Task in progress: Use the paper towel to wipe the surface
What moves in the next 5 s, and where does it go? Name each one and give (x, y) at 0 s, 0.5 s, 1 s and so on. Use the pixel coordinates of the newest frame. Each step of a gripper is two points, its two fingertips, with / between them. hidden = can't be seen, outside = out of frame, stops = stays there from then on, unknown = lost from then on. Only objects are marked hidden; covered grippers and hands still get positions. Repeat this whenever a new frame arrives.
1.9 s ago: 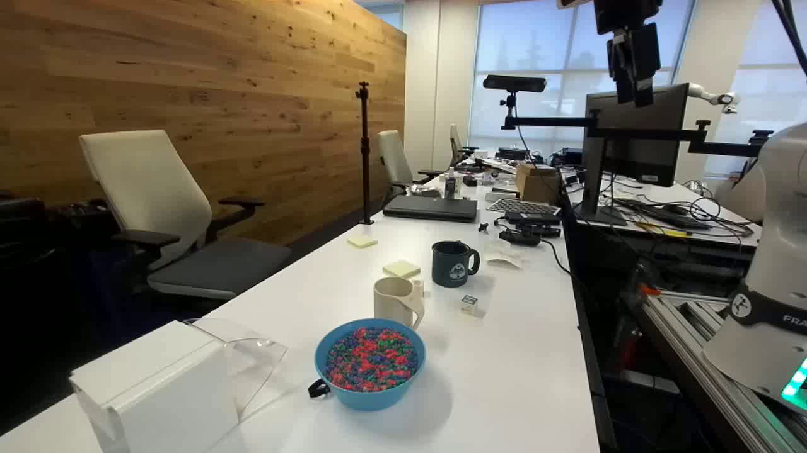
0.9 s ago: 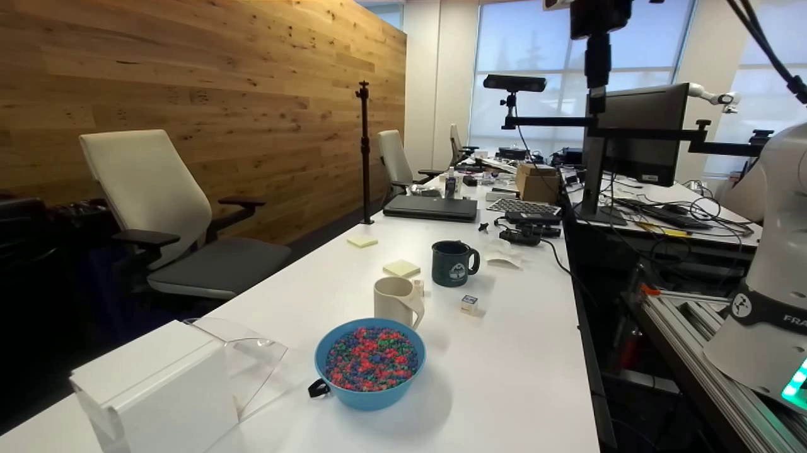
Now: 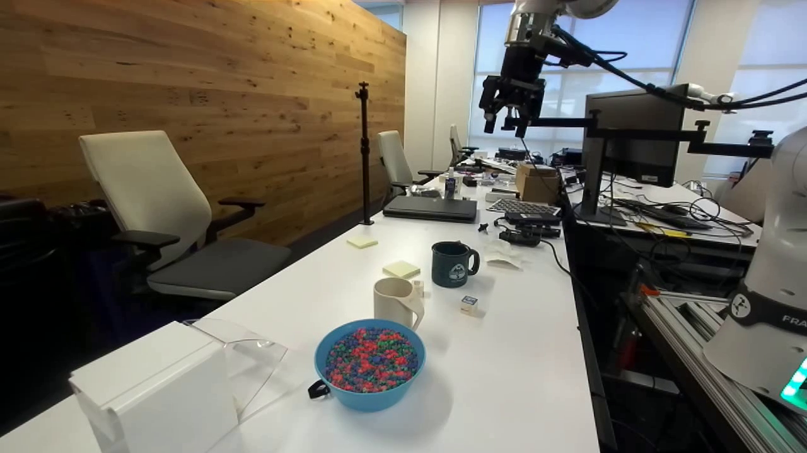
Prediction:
gripper: (518, 138)/(489, 134) (504, 149)/(472, 146) (506, 146)/(474, 145) (494, 165)/(460, 164) (489, 183)/(455, 179) (491, 191)/(461, 188) (483, 200)/(454, 197) (476, 197)/(448, 193) (471, 197)/(442, 196) (472, 213)/(444, 216) (476, 228)/(449, 231)

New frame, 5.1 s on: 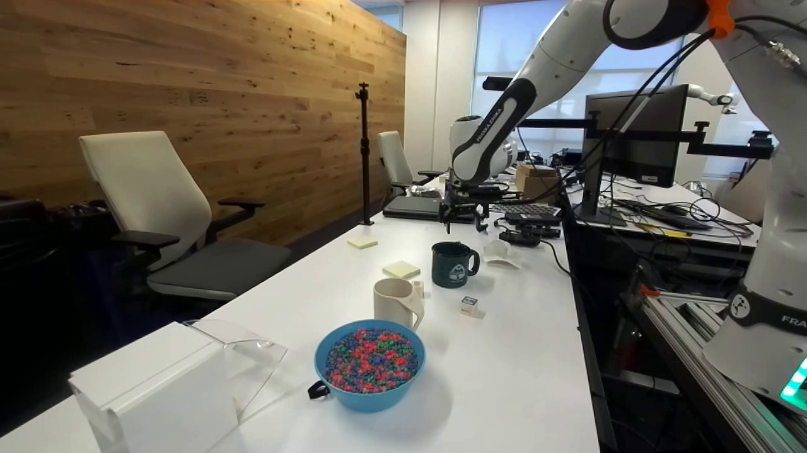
gripper: (476, 229)/(449, 232) (475, 226)/(449, 230) (486, 219)/(460, 224) (488, 230)/(462, 236) (494, 227)/(468, 233) (488, 236)/(461, 241) (488, 235)/(462, 240) (504, 237)/(479, 244) (510, 245)/(484, 254) (506, 253)/(490, 259) (500, 256)/(498, 257)

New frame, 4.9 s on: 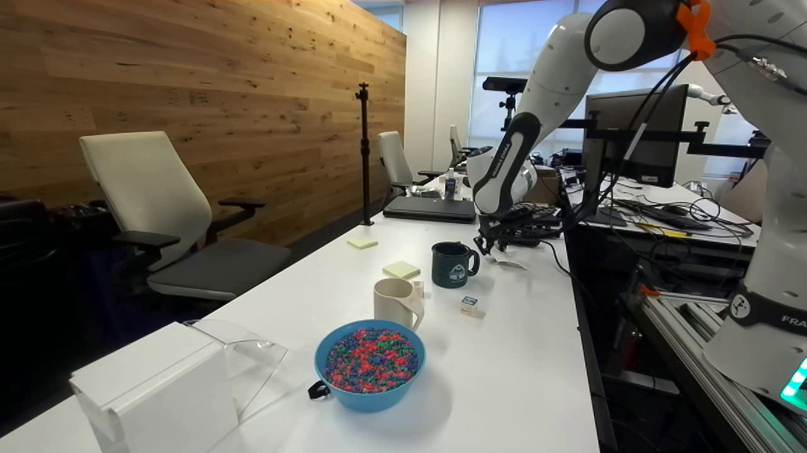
white paper towel: (506, 257) (507, 254) (507, 256) (507, 258) (508, 263) (511, 269) (517, 273) (523, 277) (528, 279) (529, 274) (521, 281)
gripper: (502, 256)/(496, 258) (499, 256)/(497, 257) (494, 257)/(493, 258) (493, 260)/(492, 260) (493, 265)/(491, 266) (494, 272)/(492, 273) (494, 276)/(493, 277) (502, 281)/(501, 283) (509, 284)/(508, 286) (511, 278)/(510, 280) (501, 287)/(500, 288)

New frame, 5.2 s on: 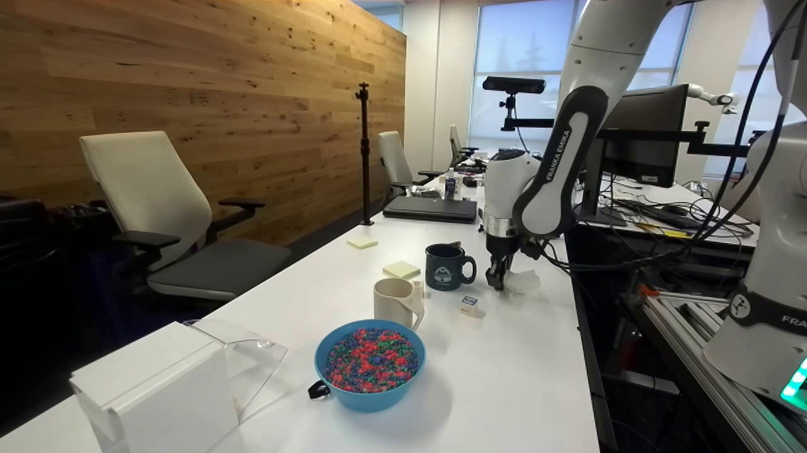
white paper towel: (518, 283) (518, 286) (531, 287) (536, 280) (522, 276) (518, 280) (514, 284) (518, 287) (530, 286) (527, 285) (524, 283)
gripper: (499, 288)/(498, 289) (498, 292)/(498, 293) (514, 294)/(514, 295) (521, 287)/(520, 288) (504, 281)/(504, 283) (491, 287)/(490, 288) (489, 290)/(489, 291) (498, 292)/(498, 294) (517, 292)/(517, 293) (518, 288)/(518, 290) (503, 288)/(502, 289)

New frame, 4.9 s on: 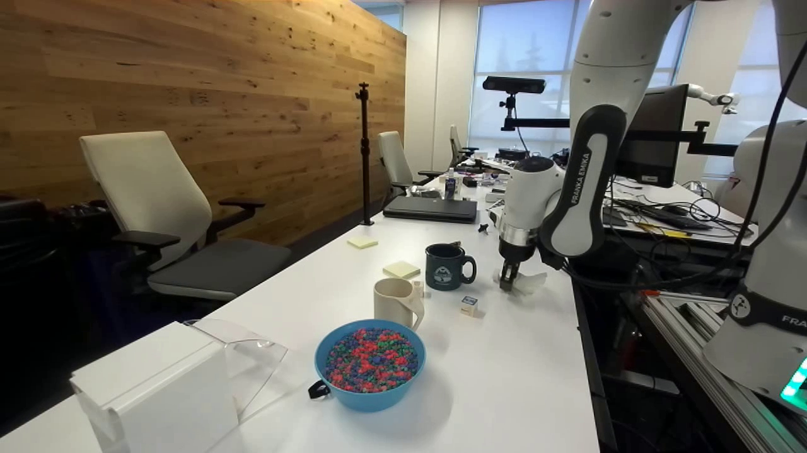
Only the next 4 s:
gripper: (505, 288)/(505, 289) (501, 287)/(500, 289) (505, 277)/(501, 290) (513, 266)/(506, 289) (520, 252)/(513, 275) (514, 249)/(509, 270) (500, 243)/(495, 264) (491, 239)/(484, 258) (488, 239)/(481, 255)

